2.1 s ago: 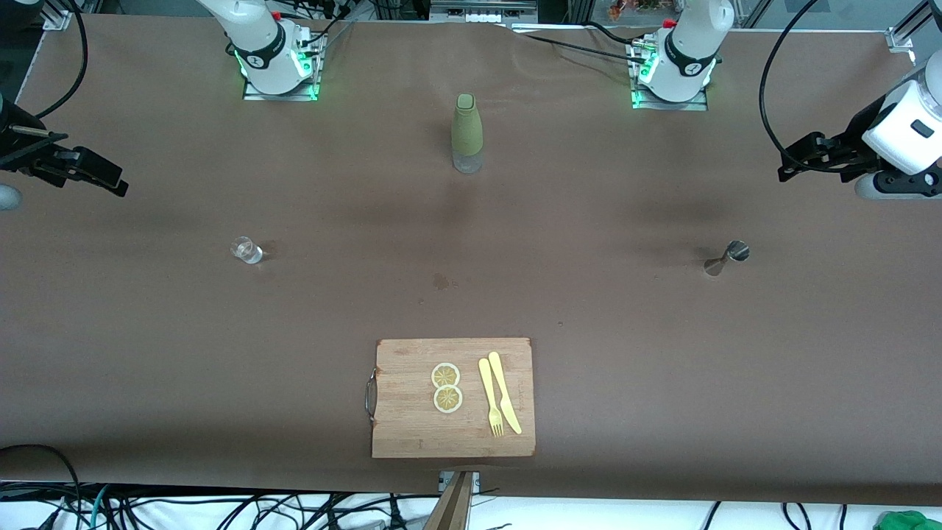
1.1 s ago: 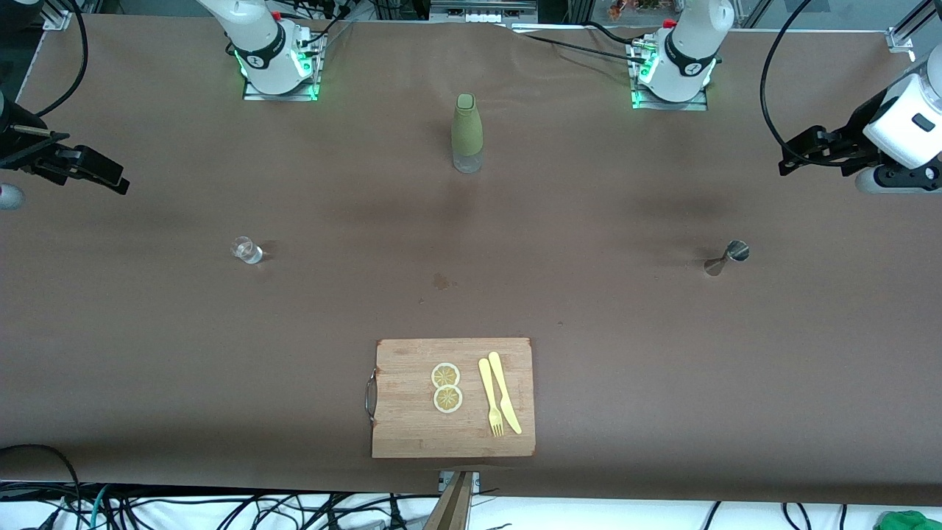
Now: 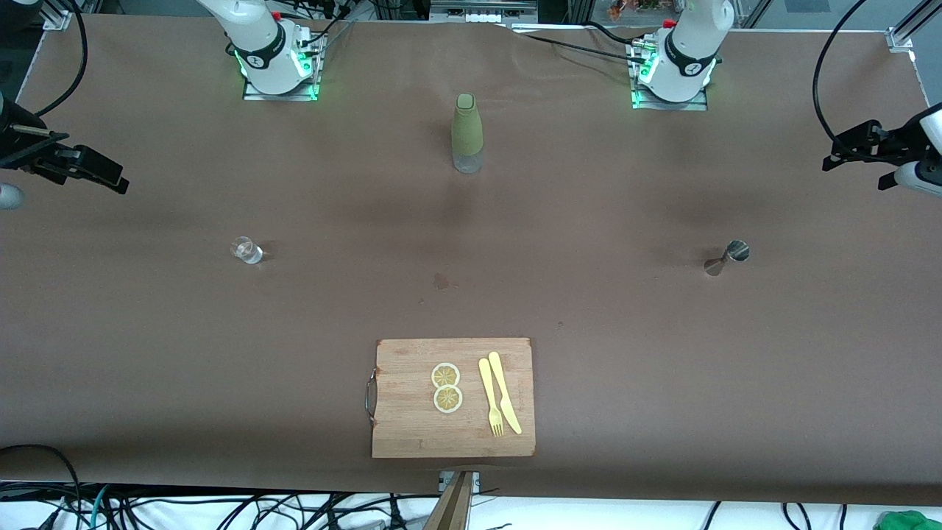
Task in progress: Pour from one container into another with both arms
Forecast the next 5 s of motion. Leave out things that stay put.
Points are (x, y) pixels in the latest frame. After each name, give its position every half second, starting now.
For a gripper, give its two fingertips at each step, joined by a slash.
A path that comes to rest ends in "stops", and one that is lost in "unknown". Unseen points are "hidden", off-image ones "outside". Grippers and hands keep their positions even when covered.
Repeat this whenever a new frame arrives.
robot's left gripper: (826, 166)/(877, 183) (824, 164)/(869, 189) (831, 179)/(865, 210) (826, 196)/(852, 231) (814, 208)/(832, 247) (790, 223)/(800, 264) (770, 235)/(777, 276) (757, 235)/(762, 274) (742, 235)/(746, 274) (724, 241)/(728, 278) (711, 243)/(713, 279)
robot's right gripper: (66, 180)/(122, 189) (66, 179)/(122, 188) (67, 180)/(123, 188) (79, 186)/(135, 193) (79, 192)/(137, 188) (86, 199)/(139, 177) (103, 220)/(136, 182) (123, 240)/(140, 198) (159, 258)/(163, 215) (198, 270)/(196, 229) (213, 281)/(214, 242)

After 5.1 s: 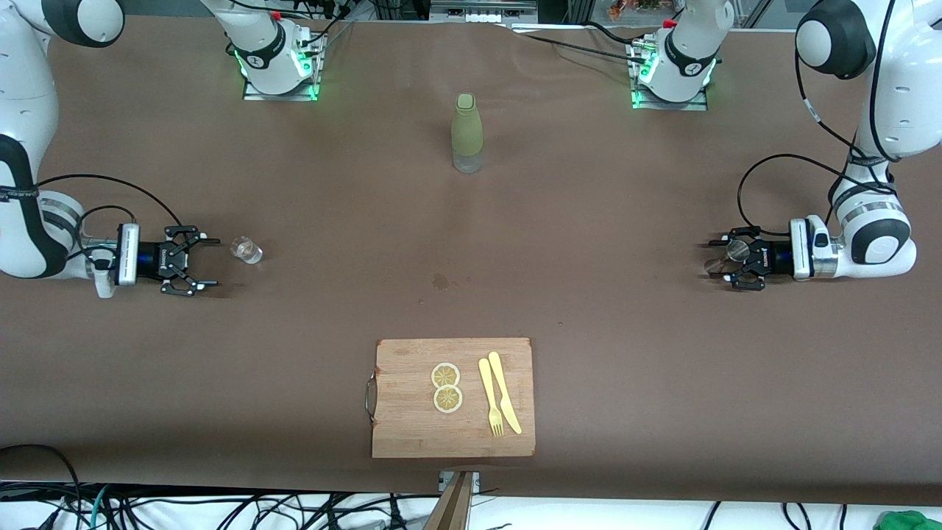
small clear glass cup: (247, 250) (247, 250) (247, 250) (247, 250) (247, 250) (249, 252) (259, 260) (286, 264) (329, 267) (375, 267) (410, 263)
metal jigger: (727, 258) (727, 257) (723, 255) (703, 257) (670, 264) (643, 266) (628, 269) (590, 271) (550, 273) (518, 272) (494, 270)
robot's left gripper: (709, 245)/(710, 276) (703, 253)/(703, 265) (701, 257)/(701, 260) (681, 255)/(681, 258) (643, 264)/(643, 267) (619, 264)/(618, 268) (605, 268)/(605, 272) (567, 270)/(567, 274) (525, 273)/(525, 278) (497, 270)/(497, 274) (472, 266)/(472, 270)
robot's right gripper: (217, 281)/(219, 243) (224, 271)/(228, 234) (236, 268)/(238, 231) (245, 268)/(247, 231) (249, 267)/(251, 235) (254, 262)/(255, 243) (264, 271)/(265, 251) (293, 275)/(295, 254) (335, 279)/(338, 257) (377, 278)/(384, 257) (410, 275)/(420, 254)

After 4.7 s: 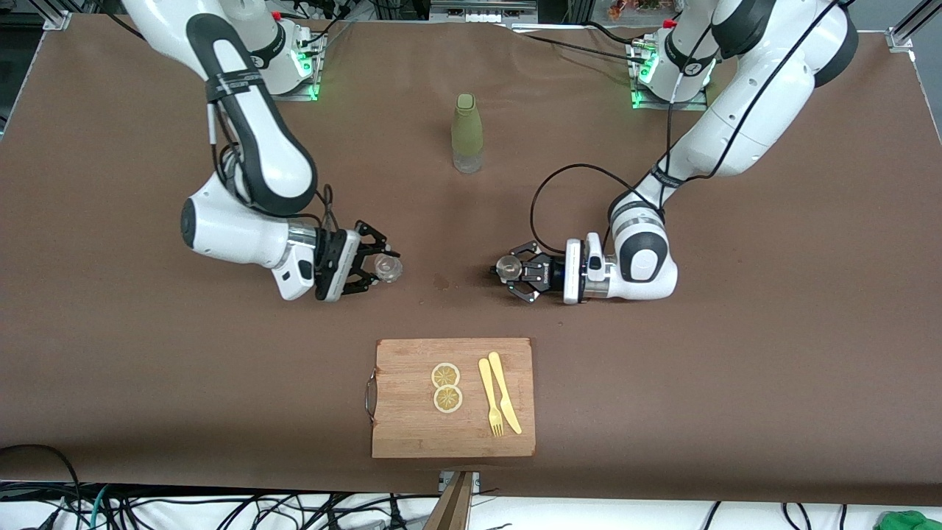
small clear glass cup: (389, 266) (421, 261) (431, 259) (438, 261) (444, 263) (448, 268) (449, 272) (450, 274) stops
metal jigger: (508, 271) (486, 270) (476, 274) (471, 278) (468, 281) stops
robot's left gripper: (488, 269)/(488, 273) (467, 268)/(467, 272) (458, 274)/(458, 278) (454, 280)/(454, 283) (453, 286)/(453, 290) (447, 282)/(447, 285) stops
robot's right gripper: (388, 278)/(396, 257) (421, 272)/(431, 252) (428, 271)/(439, 252) (435, 274)/(446, 255) (435, 273)/(447, 254) (438, 276)/(449, 257) (433, 283)/(443, 263) (432, 283)/(441, 264) (433, 285)/(441, 266) stops

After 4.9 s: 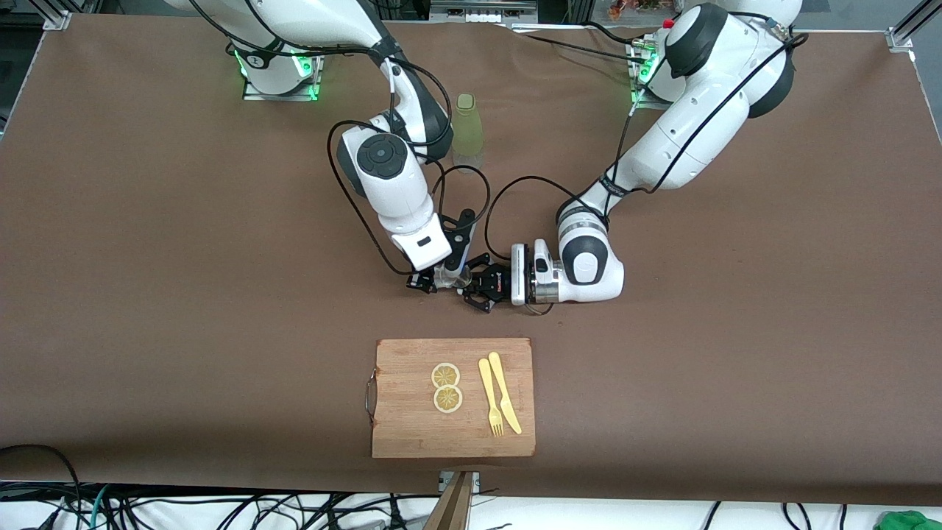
small clear glass cup: (456, 275) (457, 277) (454, 279) (450, 281) (423, 289) (375, 294) (328, 285) (291, 269) (262, 257) (249, 251) (247, 248)
metal jigger: (462, 278) (462, 278) (462, 280) (462, 281) (463, 284) (477, 297) (527, 305) (596, 304) (661, 298) (705, 284) (708, 272)
robot's left gripper: (445, 283)/(445, 286) (446, 284)/(446, 288) (446, 284)/(446, 288) (446, 285)/(446, 288) (446, 285)/(446, 289) (458, 305)/(458, 309) (499, 313)/(499, 317) (572, 306)/(572, 310) (639, 301)/(639, 305) (683, 281)/(683, 285) (684, 273)/(684, 276)
robot's right gripper: (432, 291)/(438, 272) (432, 294)/(438, 274) (434, 294)/(440, 275) (427, 298)/(436, 278) (413, 298)/(425, 279) (376, 306)/(386, 286) (325, 292)/(330, 272) (295, 275)/(297, 254) (268, 267)/(269, 246) (254, 261)/(255, 242) (255, 259)/(255, 240)

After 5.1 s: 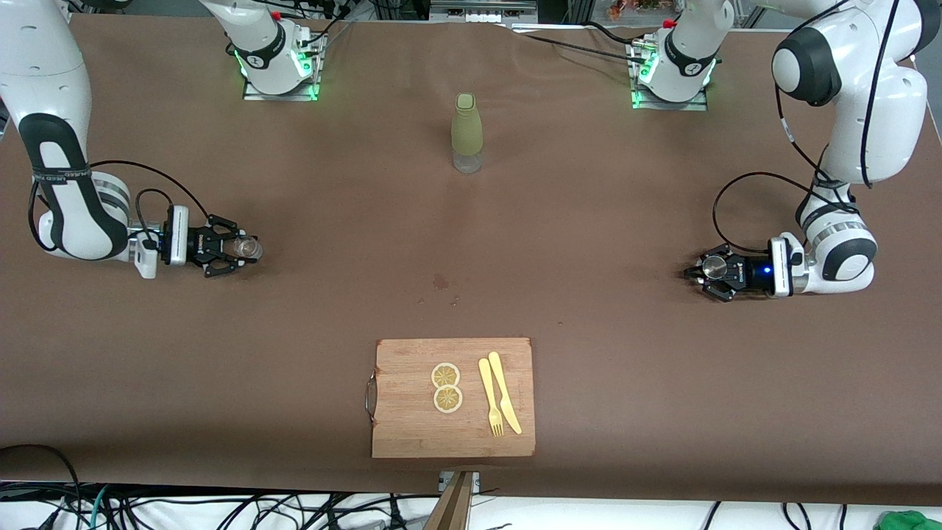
robot's left gripper: (683, 272)/(683, 275) (684, 264)/(685, 280) (694, 253)/(697, 291) (730, 244)/(729, 284) (783, 243)/(787, 288) (799, 245)/(815, 290) (771, 230)/(803, 266) (770, 195)/(820, 210) (793, 185)/(848, 195) (788, 168)/(845, 171) (786, 166)/(842, 169)
robot's right gripper: (255, 259)/(255, 240) (245, 266)/(246, 230) (214, 261)/(214, 225) (184, 257)/(187, 218) (168, 251)/(180, 211) (177, 239)/(202, 202) (188, 220)/(227, 191) (175, 183)/(225, 176) (97, 164)/(150, 171) (66, 168)/(123, 172) (49, 184)/(110, 189)

